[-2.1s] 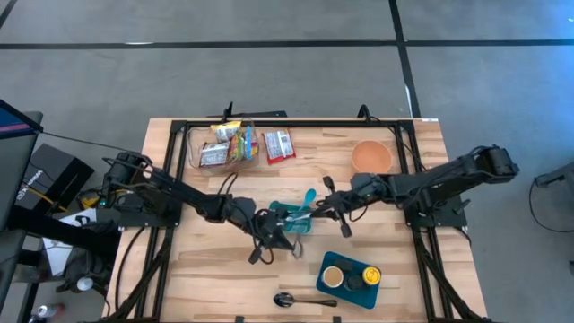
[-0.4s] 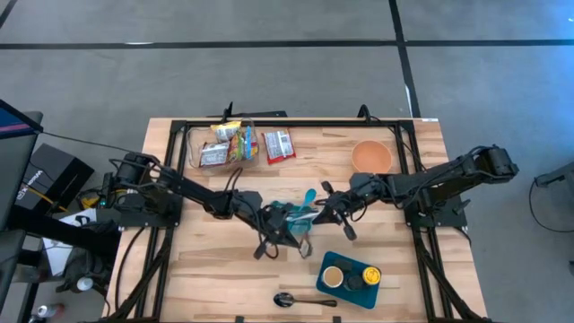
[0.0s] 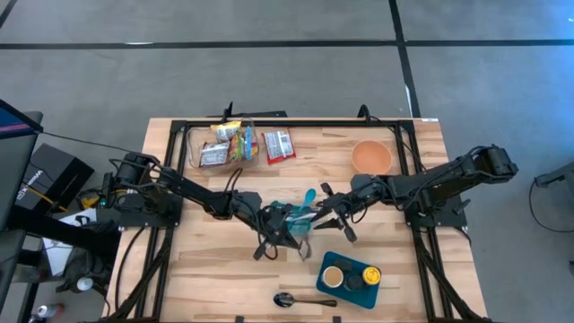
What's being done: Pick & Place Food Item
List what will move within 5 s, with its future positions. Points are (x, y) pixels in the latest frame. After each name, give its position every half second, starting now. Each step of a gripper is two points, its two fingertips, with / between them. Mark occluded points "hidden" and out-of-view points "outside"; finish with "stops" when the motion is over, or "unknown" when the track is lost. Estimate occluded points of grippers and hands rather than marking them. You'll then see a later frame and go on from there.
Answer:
small clear jar: (304, 248) (303, 246) (302, 246) (302, 246) (302, 247) (303, 247) (304, 248) (304, 248) (305, 245) (306, 242) (309, 237)
robot's left gripper: (299, 248)/(299, 248) (299, 249)/(299, 249) (299, 249)/(299, 249) (298, 250)/(298, 250) (297, 250)/(297, 250) (297, 250)/(297, 250) (297, 250)/(297, 250) (297, 250)/(297, 250) (298, 250)/(297, 250) (301, 242)/(299, 246) (307, 222)/(306, 227)
robot's right gripper: (313, 228)/(311, 223) (313, 230)/(307, 217) (311, 230)/(304, 216) (303, 236)/(296, 223) (306, 243)/(299, 231) (309, 252)/(302, 242) (309, 250)/(305, 244) (307, 247)/(305, 243) (305, 244)/(305, 243) (306, 244)/(306, 244) (306, 231)/(306, 231)

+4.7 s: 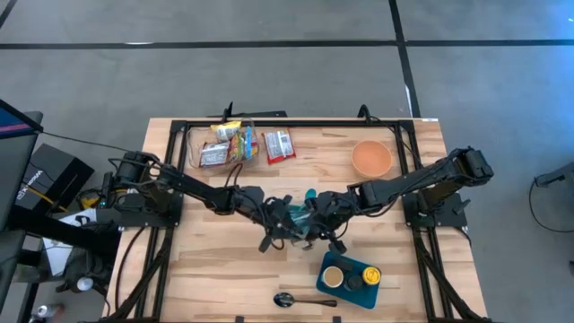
small clear jar: (307, 240) (311, 235) (315, 230) (319, 226) (327, 230) (337, 247) (349, 271) (361, 289) (368, 300) (364, 300) (363, 298)
robot's left gripper: (303, 235)/(301, 239) (308, 214)/(308, 218) stops
robot's right gripper: (306, 241)/(306, 241) (306, 231)/(306, 231) (311, 230)/(311, 230) (320, 222)/(320, 222) (329, 225)/(329, 225) (341, 240)/(341, 240) (356, 266)/(356, 266) (376, 289)/(376, 289) (378, 299)/(378, 299) (371, 303)/(371, 303) (370, 298)/(370, 298)

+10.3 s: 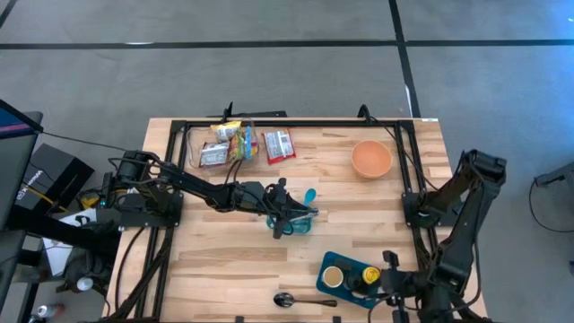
robot's left gripper: (308, 210)/(308, 214) (308, 210)/(308, 214) (308, 210)/(308, 214) (308, 210)/(308, 214) (308, 210)/(308, 214) (308, 210)/(308, 214) (308, 215)/(308, 219) (308, 229)/(307, 234) (298, 261)/(296, 265) (303, 277)/(303, 277) (301, 282)/(301, 282)
robot's right gripper: (369, 296)/(368, 290) (359, 275)/(359, 268) (350, 295)/(350, 294) (332, 280)/(332, 280) (335, 250)/(335, 250) (346, 228)/(346, 228) (349, 213)/(349, 213) (344, 218)/(344, 218) (333, 227)/(333, 227) stops

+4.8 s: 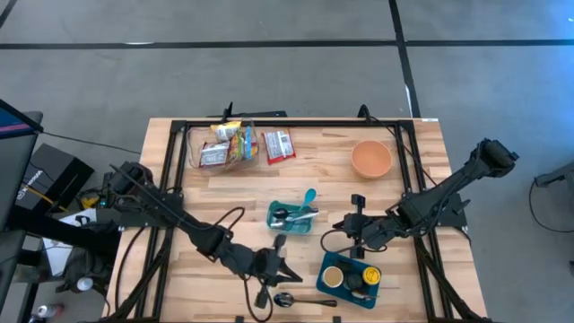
robot's left gripper: (303, 281)/(303, 281) (299, 287)/(299, 287) (298, 294)/(298, 294) (289, 295)/(289, 295) (284, 291)/(284, 291) (282, 285)/(282, 285) (274, 279)/(274, 279) (269, 270)/(269, 270) (272, 264)/(272, 264) stops
robot's right gripper: (333, 226)/(333, 226) (332, 222)/(332, 222) (331, 221)/(331, 221) (331, 223)/(331, 223) (326, 230)/(326, 230) (319, 258)/(319, 258) (309, 281)/(309, 281) (310, 296)/(310, 296) (309, 300)/(309, 300) (302, 301)/(302, 301) (305, 306)/(305, 306)

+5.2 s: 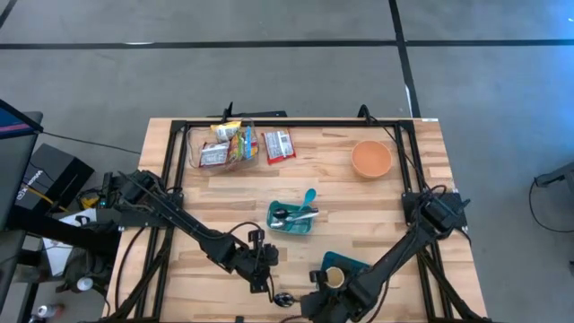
robot's right gripper: (307, 309)/(307, 309) (312, 307)/(312, 307) (310, 301)/(310, 301) (300, 300)/(300, 300) (301, 302)/(301, 302) (301, 305)/(301, 305) (301, 304)/(300, 301) (301, 307)/(300, 300) (305, 306)/(304, 300) (307, 302)/(306, 296) (307, 301)/(306, 295)

